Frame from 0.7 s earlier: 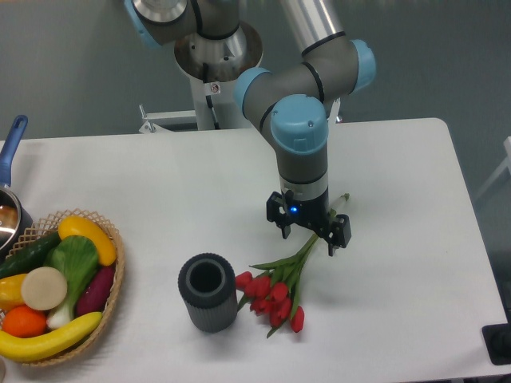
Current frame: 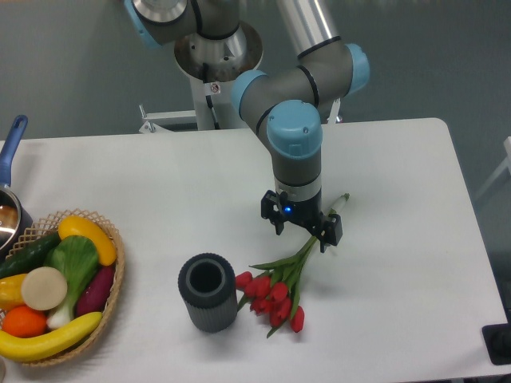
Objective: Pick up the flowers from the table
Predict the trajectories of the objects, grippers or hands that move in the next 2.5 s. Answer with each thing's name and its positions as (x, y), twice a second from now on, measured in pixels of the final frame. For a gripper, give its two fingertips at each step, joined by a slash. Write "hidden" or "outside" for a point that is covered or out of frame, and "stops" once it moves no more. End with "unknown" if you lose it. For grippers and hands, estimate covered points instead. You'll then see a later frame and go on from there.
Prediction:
robot gripper: (279, 233)/(323, 251) (275, 237)/(317, 256) (272, 241)/(311, 261) (280, 245)/(311, 262) (291, 248)/(309, 258) (299, 251)/(308, 256)

